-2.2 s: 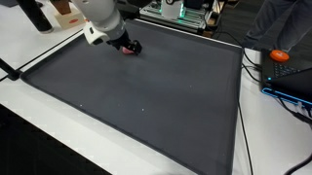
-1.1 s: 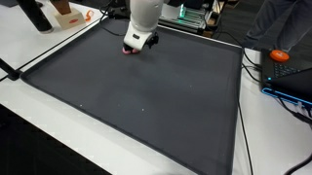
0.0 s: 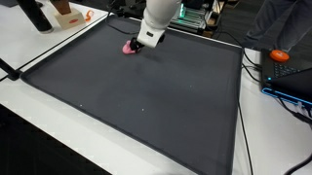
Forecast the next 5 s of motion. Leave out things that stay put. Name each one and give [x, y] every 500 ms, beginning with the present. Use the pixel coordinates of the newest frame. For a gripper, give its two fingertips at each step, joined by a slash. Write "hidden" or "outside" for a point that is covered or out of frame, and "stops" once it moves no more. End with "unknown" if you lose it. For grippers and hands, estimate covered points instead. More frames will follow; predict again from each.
gripper: [136, 52]/[152, 47] [131, 50]/[148, 46] [127, 48]/[145, 46] [124, 51]/[142, 52] [113, 49]/[129, 55] [108, 45]/[119, 54] [110, 43]/[116, 54] [115, 39]/[115, 50] [120, 35]/[118, 45] [123, 31]/[123, 41] [124, 29]/[129, 38]

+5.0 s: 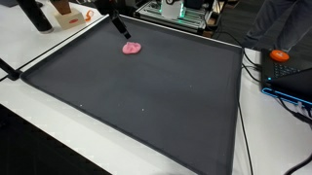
gripper: [124, 29]/[129, 38] [124, 33]/[134, 41] [125, 38]/[138, 43] [127, 43]/[140, 47] [129, 47]/[137, 50] [133, 49]/[134, 49] [132, 48]/[135, 49] [129, 44]/[138, 49] [126, 37]/[134, 43] [122, 32]/[122, 39] [119, 31]/[113, 39]

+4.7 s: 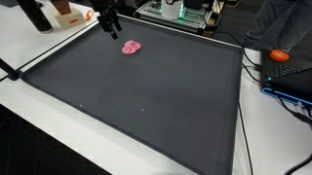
gripper: [120, 31]/[117, 39] [118, 32]/[111, 40] [119, 35]/[112, 44] [118, 36]/[111, 46] [116, 40]/[114, 51] [117, 44]/[122, 56] [117, 47]/[129, 56] [121, 51]/[137, 56] [126, 53]/[144, 54] [127, 52]/[145, 50] [132, 49]/[147, 45]

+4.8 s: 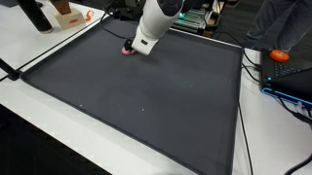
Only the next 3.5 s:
gripper: [130, 50]/[146, 46] [134, 48]/[149, 42] [136, 46]/[150, 40] [135, 48]/[150, 43] [133, 47]/[150, 44] [127, 46]/[146, 47] [119, 44]/[136, 51] [117, 40]/[131, 50]

